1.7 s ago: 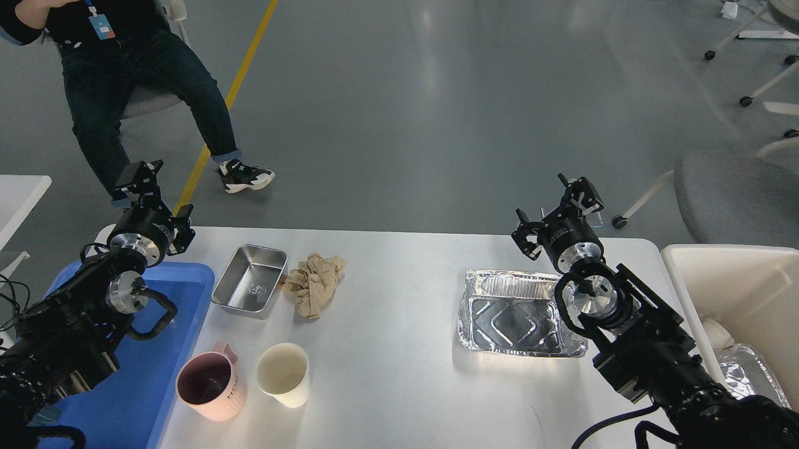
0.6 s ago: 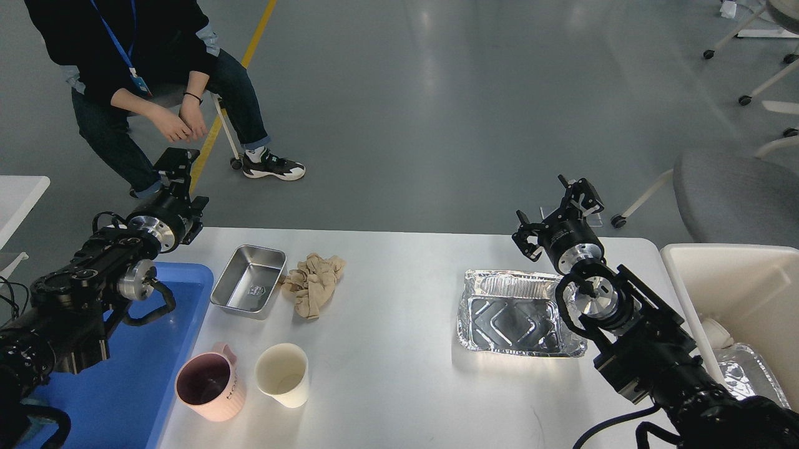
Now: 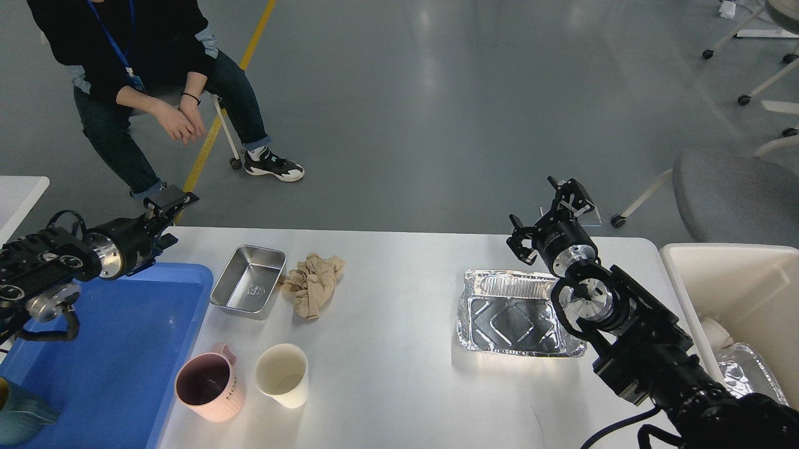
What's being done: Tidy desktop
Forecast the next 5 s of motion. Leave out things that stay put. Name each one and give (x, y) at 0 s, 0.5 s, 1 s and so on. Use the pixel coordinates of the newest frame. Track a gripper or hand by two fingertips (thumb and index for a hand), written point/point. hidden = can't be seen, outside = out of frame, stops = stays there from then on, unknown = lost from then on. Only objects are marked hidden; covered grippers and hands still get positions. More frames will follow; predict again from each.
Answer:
robot's left gripper: (198, 193)/(180, 231) (107, 244)/(71, 276) (78, 275)/(35, 300) (47, 276)/outside (16, 291)/outside (22, 249)/outside (22, 273)/outside (22, 310)/outside (108, 340)/(54, 355) (151, 349)/(100, 360) (181, 366)/(133, 376)
robot's right gripper: (548, 176)/(513, 210) (548, 172)/(516, 208) (546, 148)/(516, 187) (540, 140)/(512, 181) (544, 140)/(517, 181) (543, 139)/(516, 180) (544, 138)/(516, 179) (543, 139)/(516, 180) (548, 142)/(520, 183) stops

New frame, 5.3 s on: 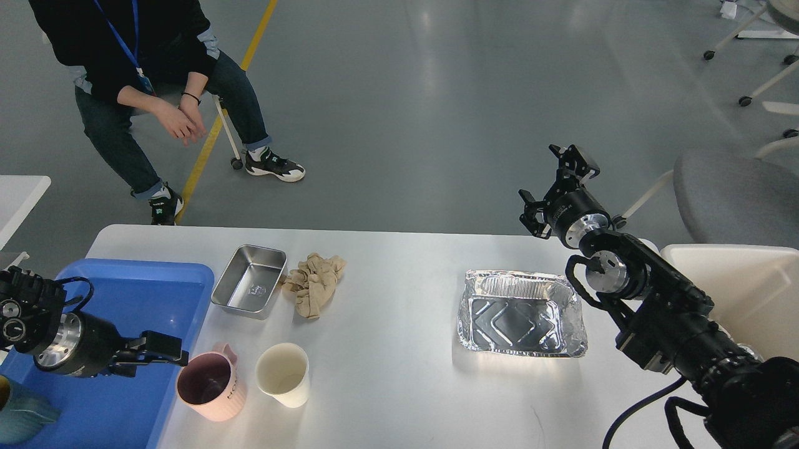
pink HOME mug: (211, 384) (211, 384) (211, 384) (211, 384) (210, 384) (205, 385) (196, 379) (173, 327) (126, 236) (83, 164) (63, 204)
robot's left gripper: (186, 357)/(138, 368) (200, 363)/(152, 372) (214, 369)/(168, 376) (205, 378)/(175, 382) (200, 382)/(181, 384) (183, 387)/(183, 387) (181, 386)/(181, 386) (150, 341)/(150, 341) (102, 244)/(102, 244) (57, 172)/(57, 172) (35, 214)/(35, 214)
robot's right gripper: (549, 144)/(522, 185) (550, 144)/(522, 185) (553, 143)/(526, 184) (556, 140)/(528, 181) (555, 140)/(528, 181) (556, 140)/(528, 181) (556, 141)/(528, 182) (565, 141)/(537, 182) (575, 136)/(546, 177) (575, 133)/(546, 175) (581, 131)/(553, 173)

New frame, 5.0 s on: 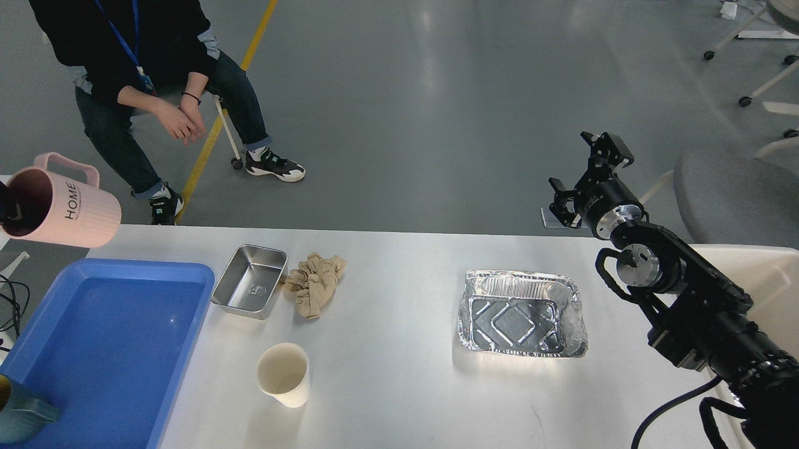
pink HOME mug: (62, 206) (78, 299) (82, 380) (67, 421) (70, 412) (86, 410) (92, 419) (97, 427) stops
robot's left gripper: (34, 218)/(34, 218) (50, 311)/(50, 311) (58, 388)/(58, 388) (38, 441)/(38, 441) (36, 423)/(36, 423) (56, 417)/(56, 417) (67, 420)/(67, 420) (81, 431)/(43, 439) (78, 394)/(15, 411) (84, 284)/(31, 310) (126, 194)/(107, 237)
robot's right gripper: (581, 131)/(553, 173) (584, 130)/(554, 172) (585, 129)/(555, 171) (583, 130)/(554, 171) (583, 129)/(554, 171) (583, 130)/(554, 171) (584, 130)/(554, 171) (583, 129)/(554, 170) (584, 124)/(554, 166) (590, 120)/(559, 162) (595, 121)/(565, 164)

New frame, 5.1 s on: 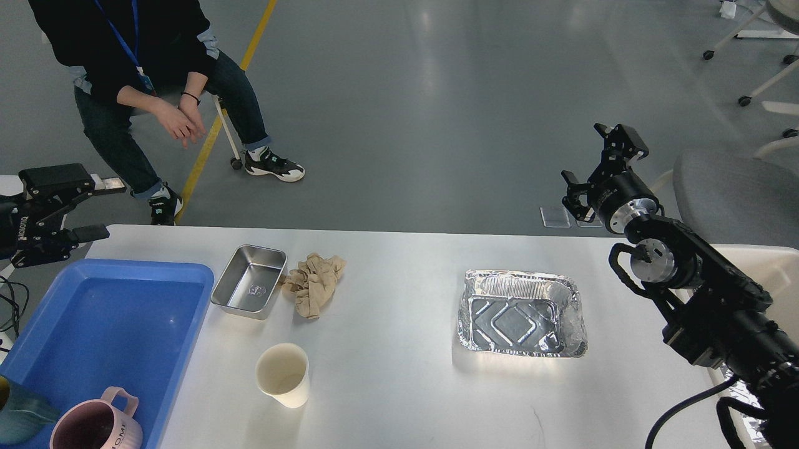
hand on the left: (194, 126)/(194, 137) (194, 126)/(194, 137) (193, 126)/(194, 137) (195, 126)/(196, 137) (194, 126)/(196, 137) (192, 126)/(194, 137) (194, 126)/(194, 137) (150, 111)/(155, 122) outside outside outside
hand on the right: (185, 125)/(197, 137) (185, 125)/(197, 137) (185, 125)/(197, 137) (186, 125)/(198, 137) (186, 125)/(198, 137) (184, 125)/(196, 137) (185, 125)/(197, 137) (161, 132)/(168, 147) (75, 129)/(74, 143) (2, 140)/(0, 159) (2, 154)/(0, 171)
robot's left gripper: (126, 187)/(109, 229) (118, 146)/(114, 189) (25, 234)/outside outside outside (113, 232)/(65, 254) (182, 243)/(138, 261) (223, 264)/(178, 277) (243, 266)/(201, 279) (242, 269)/(203, 282) (235, 272)/(201, 284)
robot's right gripper: (595, 122)/(565, 165) (598, 126)/(568, 169) (599, 126)/(569, 168) (599, 126)/(570, 168) (601, 125)/(571, 168) (604, 131)/(575, 174) (603, 134)/(574, 176) (602, 138)/(573, 180) (606, 141)/(576, 183) stops

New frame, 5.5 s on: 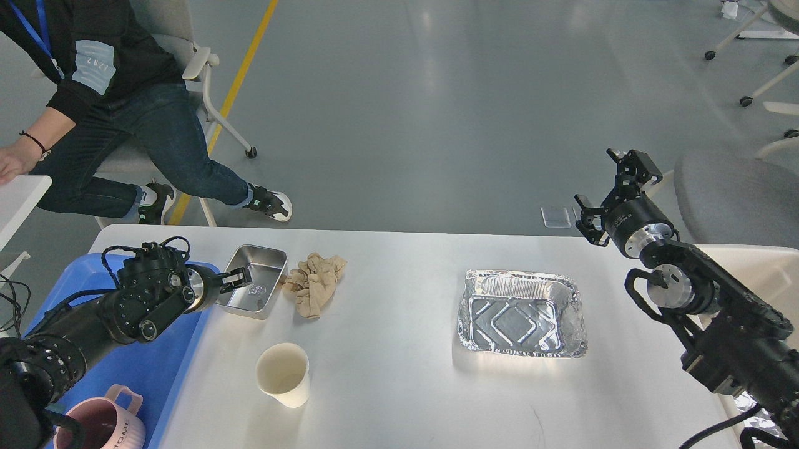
small stainless steel container: (251, 281) (251, 281) (251, 281) (255, 283) (255, 283) (255, 283) (256, 283) (256, 278) (229, 251) (149, 203) (31, 97)
hand on the left: outside outside outside outside outside outside (19, 146)/(10, 155) (72, 146)/(56, 166) (98, 126)/(85, 143) (121, 115)/(114, 128) (151, 104)/(148, 118)
hand on the right: (2, 168)/(0, 183) (19, 178)/(14, 192) (46, 196)/(36, 210) (110, 253)/(89, 269) (108, 235)/(90, 253) (127, 179)/(131, 193) (150, 157)/(159, 171) (140, 110)/(142, 123) (134, 74)/(135, 87) (145, 64)/(148, 76) (150, 60)/(153, 71)
robot's left gripper: (240, 280)/(211, 289) (242, 269)/(206, 282) (245, 263)/(210, 276) (257, 266)/(222, 278) (255, 269)/(221, 281) (240, 277)/(222, 283) (230, 284)/(227, 285) (228, 288)/(228, 288) (210, 258)/(210, 258) (115, 220)/(115, 220) outside
robot's right gripper: (608, 148)/(579, 189) (609, 149)/(580, 190) (611, 149)/(582, 190) (610, 150)/(581, 191) (617, 152)/(587, 193) (616, 154)/(587, 196) (616, 154)/(587, 196) (616, 157)/(587, 198) (618, 159)/(589, 200) (629, 156)/(599, 198) (630, 151)/(599, 193)

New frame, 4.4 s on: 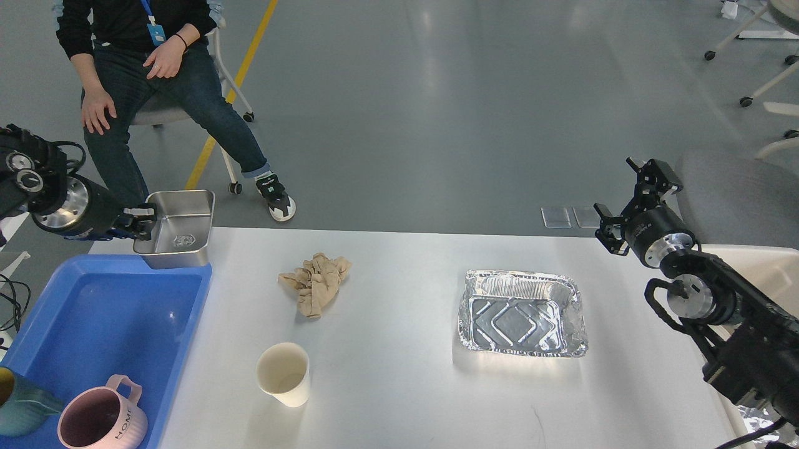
small stainless steel container: (176, 228) (36, 100) (21, 100) (46, 179) (77, 249) (97, 270) (114, 290) (124, 301) stops
hand on the left: (115, 116)/(107, 130) (147, 109)/(142, 122) (165, 87)/(167, 102) (165, 73)/(169, 86) (166, 61)/(170, 74) outside outside outside outside outside outside
hand on the right: (145, 65)/(147, 77) (147, 59)/(150, 70) (161, 65)/(163, 75) (160, 60)/(161, 70) (159, 55)/(160, 66) outside outside outside outside outside outside
robot's left gripper: (143, 231)/(143, 231) outside outside (6, 227)/(6, 227) (38, 259)/(38, 259) (80, 277)/(80, 277) (80, 305)/(80, 305) (99, 308)/(88, 313) (98, 298)/(49, 321) (52, 218)/(2, 249) (123, 120)/(124, 172)

